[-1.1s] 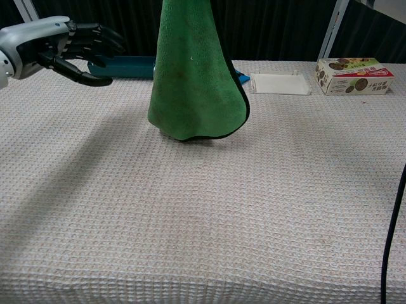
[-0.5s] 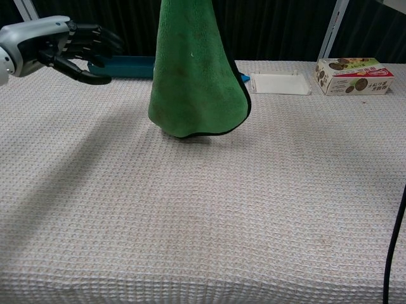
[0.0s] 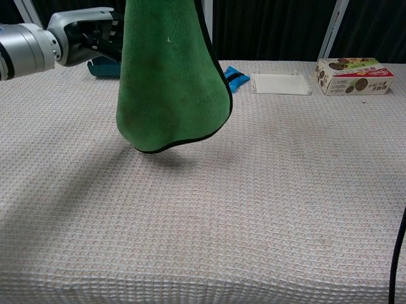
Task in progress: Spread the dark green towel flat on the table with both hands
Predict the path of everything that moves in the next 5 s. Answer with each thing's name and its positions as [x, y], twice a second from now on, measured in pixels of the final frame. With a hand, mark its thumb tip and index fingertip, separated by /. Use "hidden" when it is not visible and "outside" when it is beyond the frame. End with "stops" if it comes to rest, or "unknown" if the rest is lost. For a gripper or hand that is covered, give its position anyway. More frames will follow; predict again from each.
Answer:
green and gray towel: [168, 68] [177, 79] [160, 77] [154, 61] [150, 43] [154, 51] [168, 92] [144, 128] [121, 149] [110, 163] [107, 176]
left robot hand: [134, 58]/[146, 33] [160, 95]/[173, 71] [147, 90]/[158, 75] [141, 72]/[141, 63] [112, 33]/[109, 28] [89, 35]/[91, 25] [94, 109]/[101, 89] [74, 157]/[85, 138] [48, 184]/[53, 168] [27, 201]/[28, 173] [7, 201]/[0, 160]
right robot hand: outside outside outside outside outside outside [251, 55]/[242, 44] [236, 106]/[226, 97] [216, 147]/[205, 141] [207, 168]/[194, 161] [208, 182]/[185, 170]

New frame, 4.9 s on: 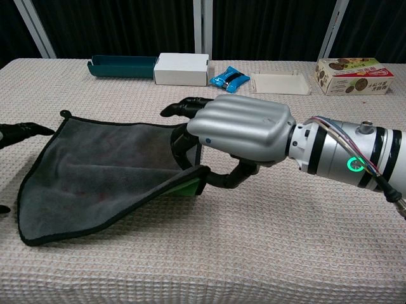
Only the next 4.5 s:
green and gray towel: [105, 174] [112, 186] [112, 186] [112, 186] [112, 186] [112, 186] [112, 186] [112, 186] [121, 182] [133, 175]
left robot hand: [8, 210]/[0, 168] [0, 168]/[0, 130] [0, 146]/[0, 109] outside outside [0, 161]/[0, 123] [0, 167]/[0, 129] [0, 169]/[0, 131] [0, 173]/[0, 135] [0, 175]/[0, 137]
right robot hand: [204, 177]/[190, 170] [223, 203]/[167, 171] [244, 124]/[207, 90] [213, 127]/[200, 112] [196, 133]/[188, 122] [197, 137]/[189, 123] [198, 141]/[188, 122] [191, 135]/[184, 122] [200, 125]/[194, 115] [212, 118]/[207, 109]

